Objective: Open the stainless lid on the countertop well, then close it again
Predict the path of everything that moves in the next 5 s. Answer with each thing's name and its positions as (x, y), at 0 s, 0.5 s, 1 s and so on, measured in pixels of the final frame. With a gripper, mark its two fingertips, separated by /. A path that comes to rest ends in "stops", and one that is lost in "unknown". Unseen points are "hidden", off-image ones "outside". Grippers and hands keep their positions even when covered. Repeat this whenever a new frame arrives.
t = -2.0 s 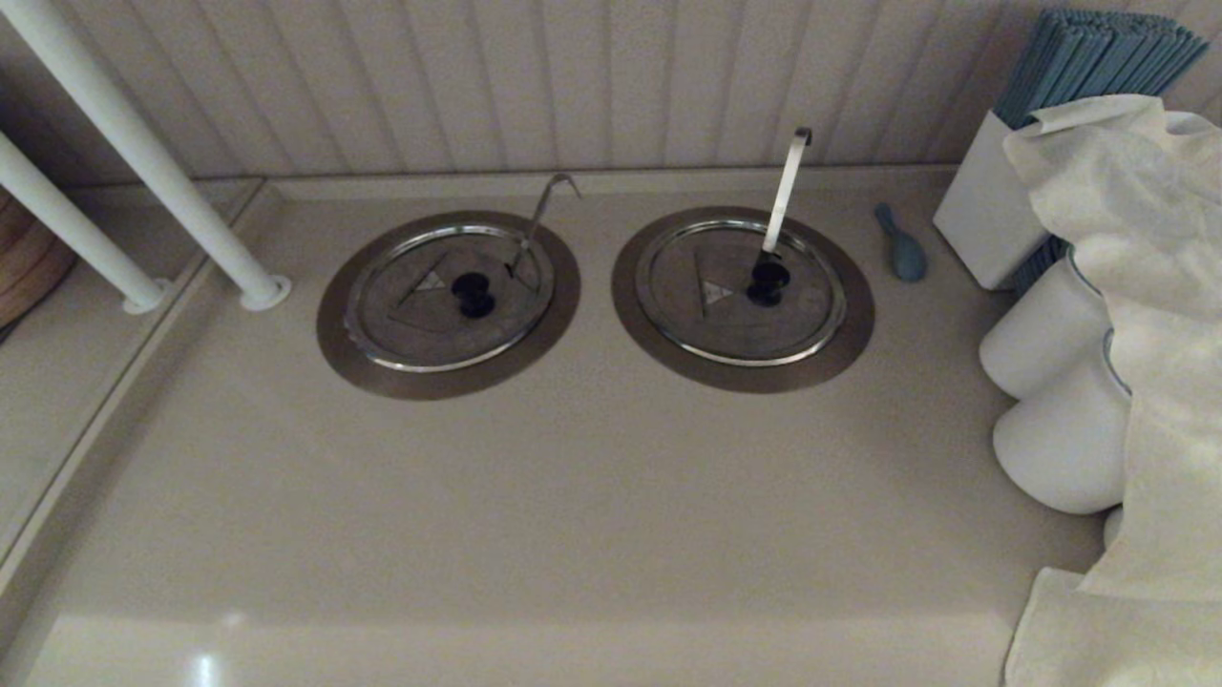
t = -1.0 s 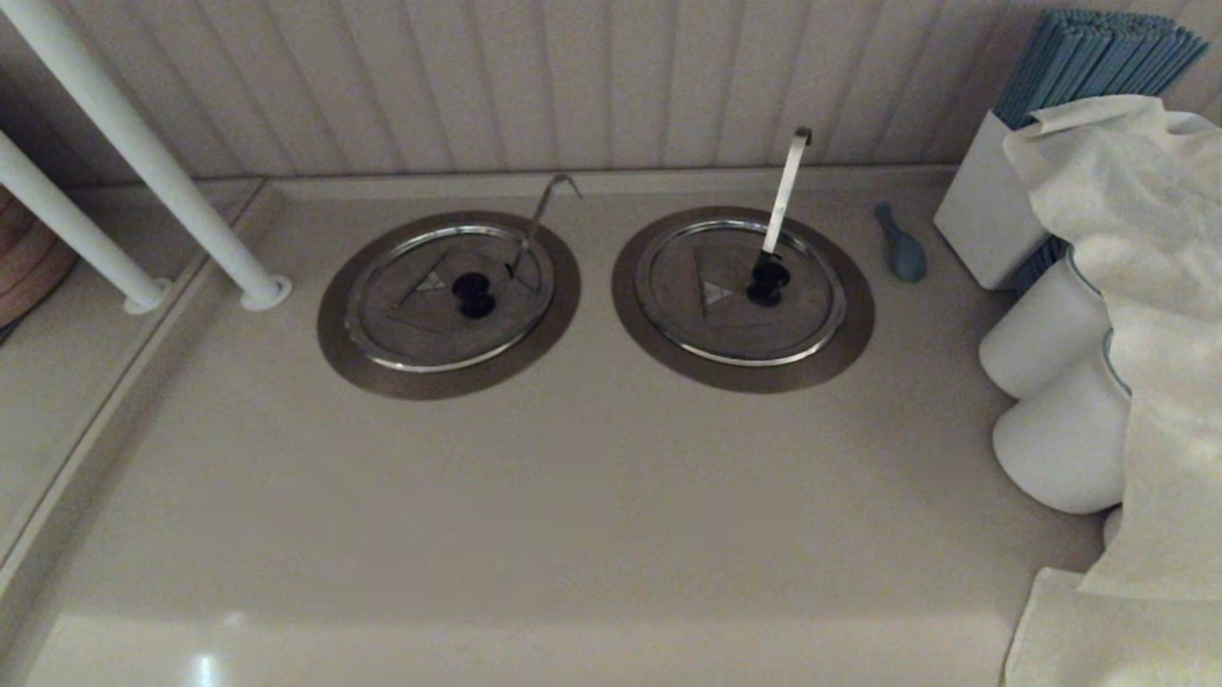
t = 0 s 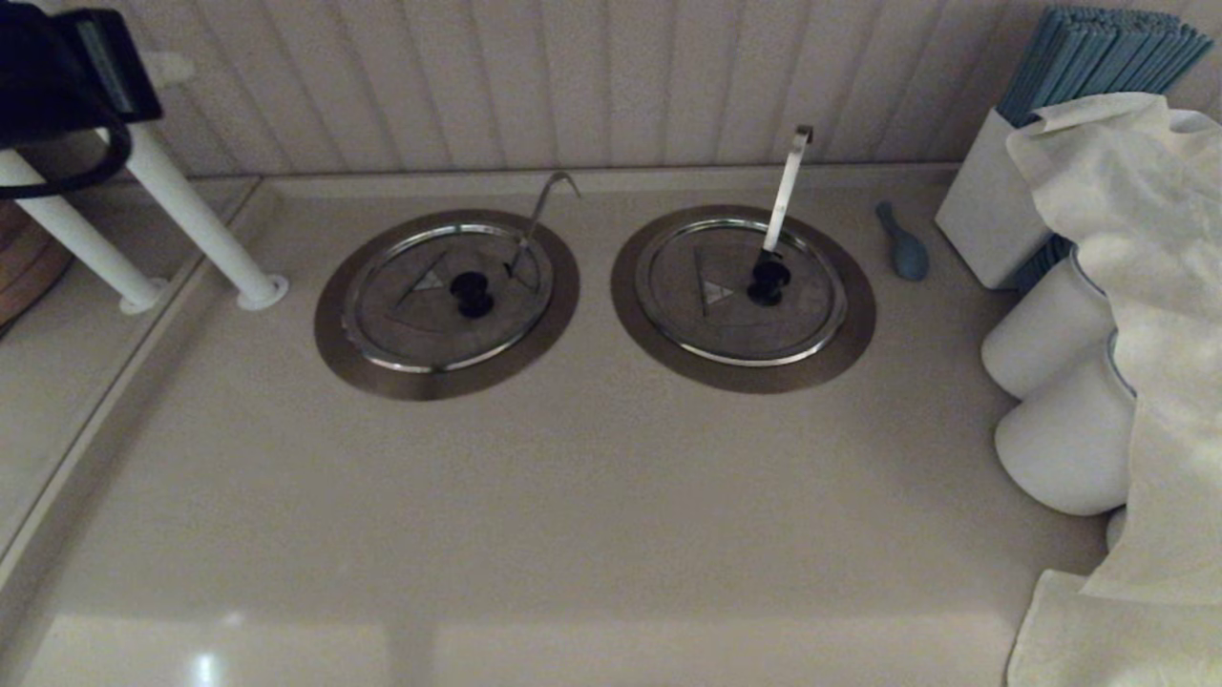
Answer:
robot's left gripper: (180, 102)/(184, 101) (324, 204)/(326, 204) (364, 255)/(371, 256) (376, 247)/(429, 250) (381, 261)/(450, 266) (392, 283)/(465, 290) (411, 307)/(482, 317) (415, 299)/(485, 309) (413, 293)/(484, 301) (400, 285)/(473, 292) (388, 276)/(464, 282)

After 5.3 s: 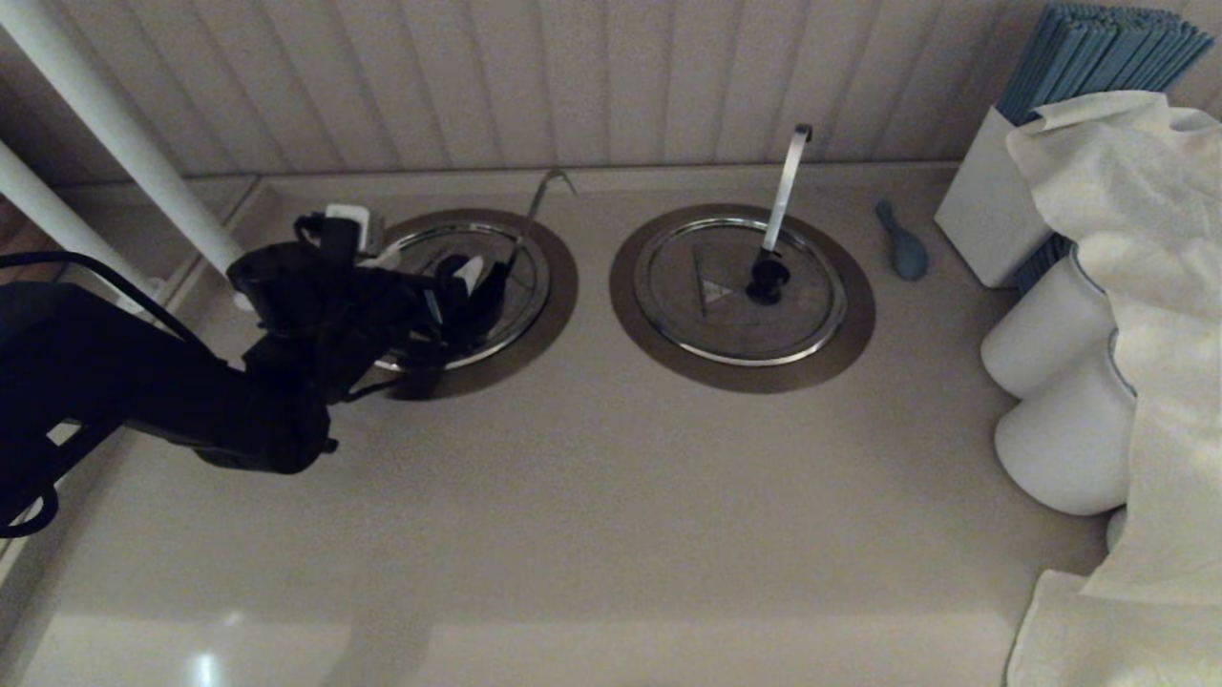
hinged stainless lid with black knob: (453, 281) (438, 272) (421, 261) (435, 271) (455, 285) (468, 294) (468, 294) (468, 294) (468, 294) (463, 289) (451, 279)
robot's left gripper: (380, 267)/(458, 272) (358, 249)/(439, 254) (323, 229)/(407, 230) (279, 217)/(365, 214) (297, 227)/(378, 225) (378, 264)/(448, 276) (398, 284)/(468, 309) (412, 294)/(480, 320) (411, 287)/(480, 311) (393, 277)/(464, 300) (381, 264)/(454, 282)

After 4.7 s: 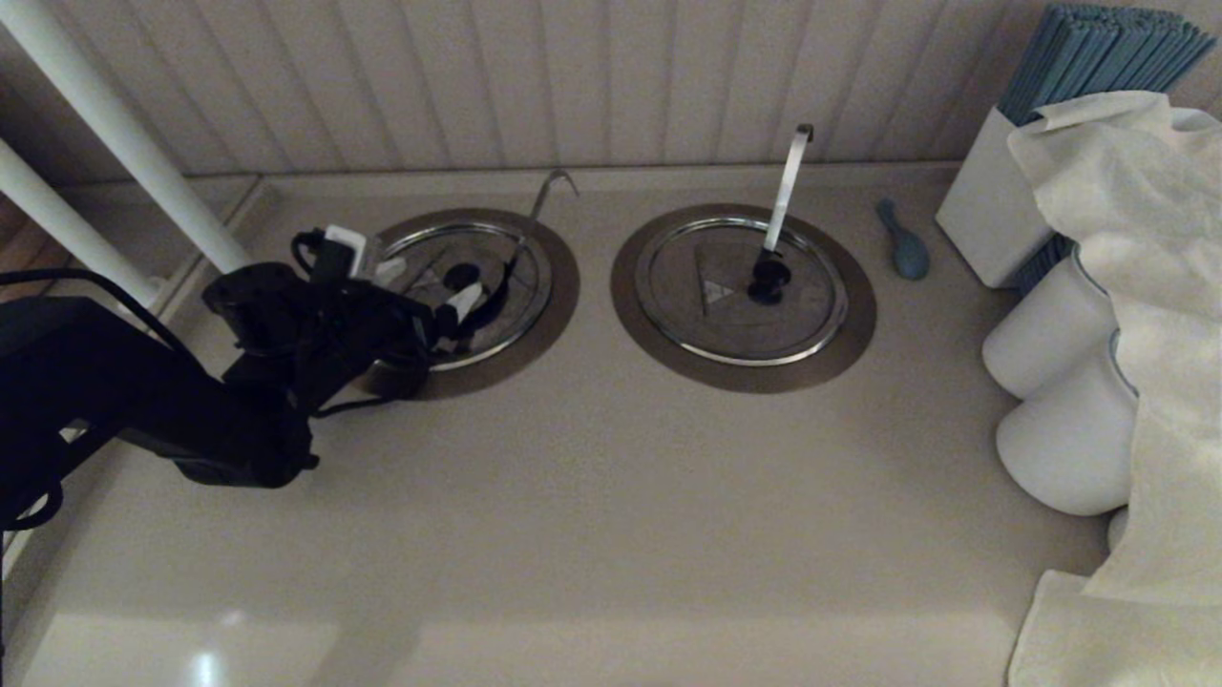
hinged stainless lid with black knob: (460, 286) (446, 276) (437, 270) (428, 264) (418, 259) (399, 256) (372, 259) (367, 268) stops
robot's left gripper: (390, 273)/(461, 295) (367, 255)/(442, 271) (343, 244)/(419, 256) (326, 239)/(402, 249) (316, 239)/(393, 248) (290, 230)/(370, 238) (198, 171)/(292, 178) (221, 139)/(308, 131) (346, 185)/(423, 183) (363, 199)/(438, 197) (387, 235)/(461, 241)

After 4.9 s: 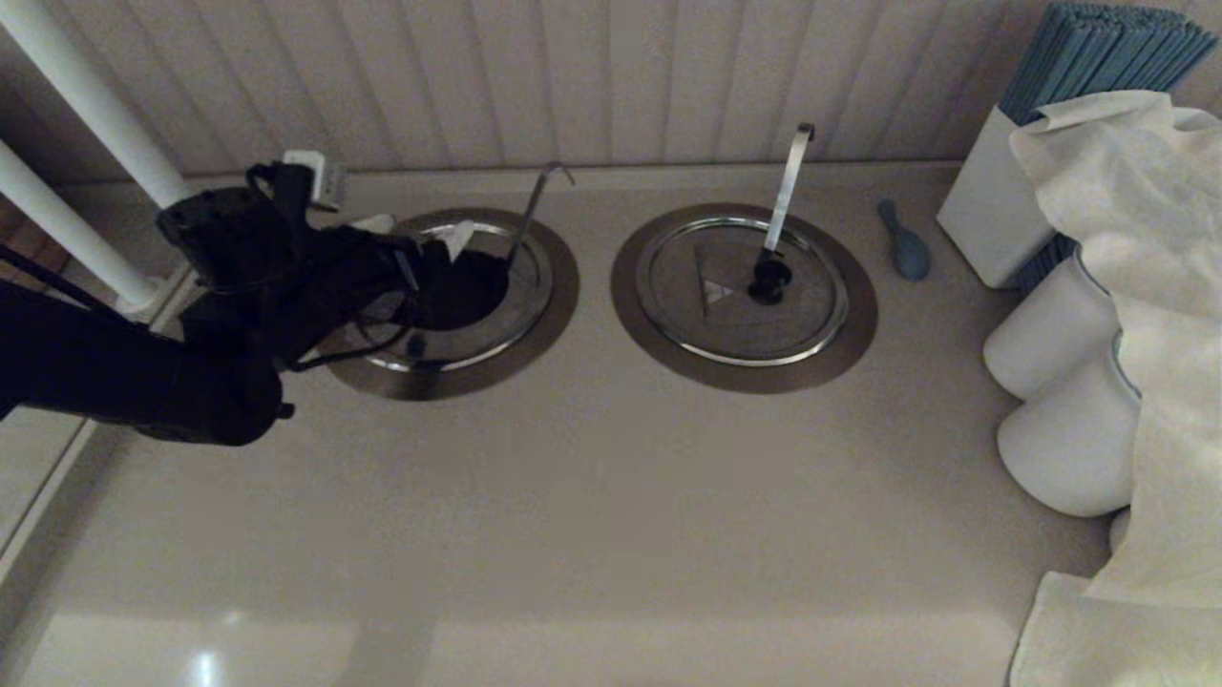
metal ladle with hooked handle: (525, 221) (525, 221) (525, 221) (522, 219) (518, 217) (510, 213) (482, 198) (454, 184) (421, 171) (403, 192) (408, 213)
robot's left gripper: (382, 231)/(457, 237) (424, 236)/(496, 244) (457, 226)/(528, 236) (463, 221)/(533, 231) (463, 221)/(533, 230) (481, 216)/(520, 221) (481, 199)/(486, 199) (455, 179)/(460, 179) (420, 164)/(425, 164) (409, 185)/(414, 185) (414, 224)/(419, 224)

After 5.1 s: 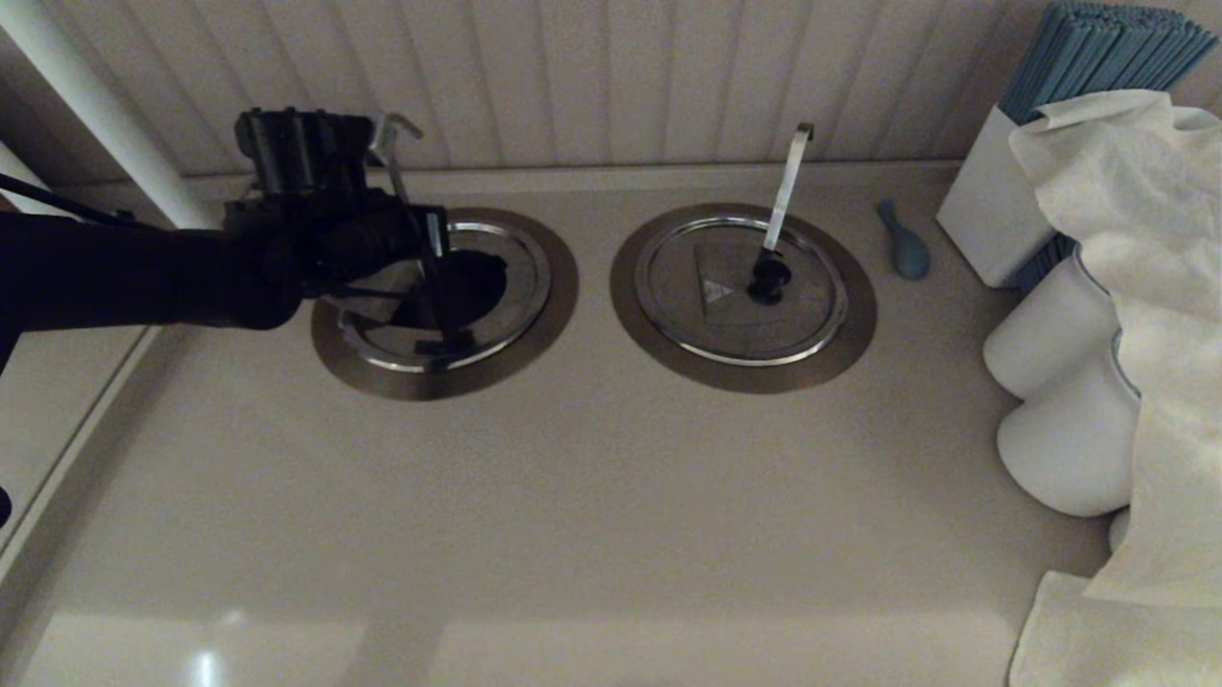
metal ladle with hooked handle: (410, 218) (421, 212) (435, 206) (425, 202) (409, 189) (416, 185) (418, 177) (413, 197) (419, 212) (428, 213) (427, 202)
robot's left gripper: (417, 232)/(422, 232) (439, 218)/(444, 217) (451, 218)/(456, 217) (432, 208)/(437, 208) (414, 192)/(419, 192) (430, 197)/(435, 197) (435, 180)/(440, 179) (416, 203)/(422, 203) (430, 232)/(435, 234) (444, 232)/(449, 233) (444, 216)/(449, 216)

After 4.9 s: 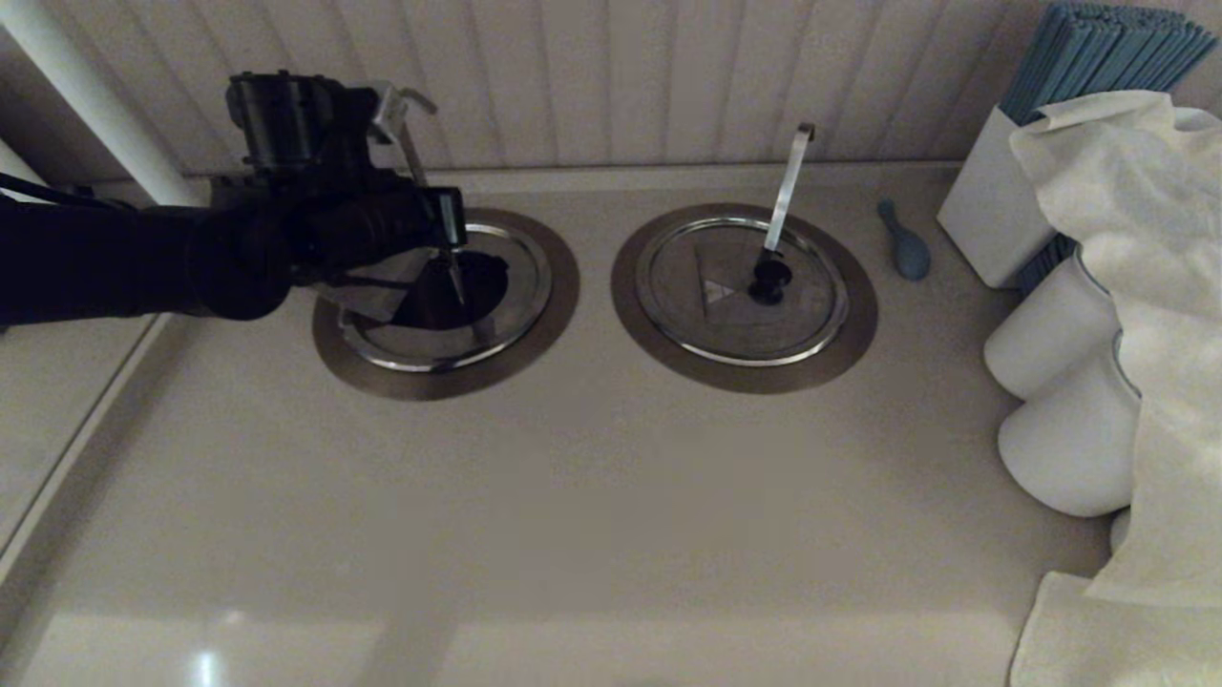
metal ladle with hooked handle: (428, 204) (425, 196) (407, 197) (401, 202) (420, 214) (438, 211) (448, 208) (464, 211) (485, 210) (484, 213) (458, 214)
robot's left gripper: (443, 217)/(448, 217) (439, 202)/(444, 202) (419, 206)/(424, 206) (402, 215)/(408, 215) (421, 227)/(427, 228) (453, 224)/(458, 224) (448, 220)/(453, 220) (466, 227)/(474, 227) (451, 223)/(504, 221) (412, 179)/(488, 173) (300, 179)/(391, 162)

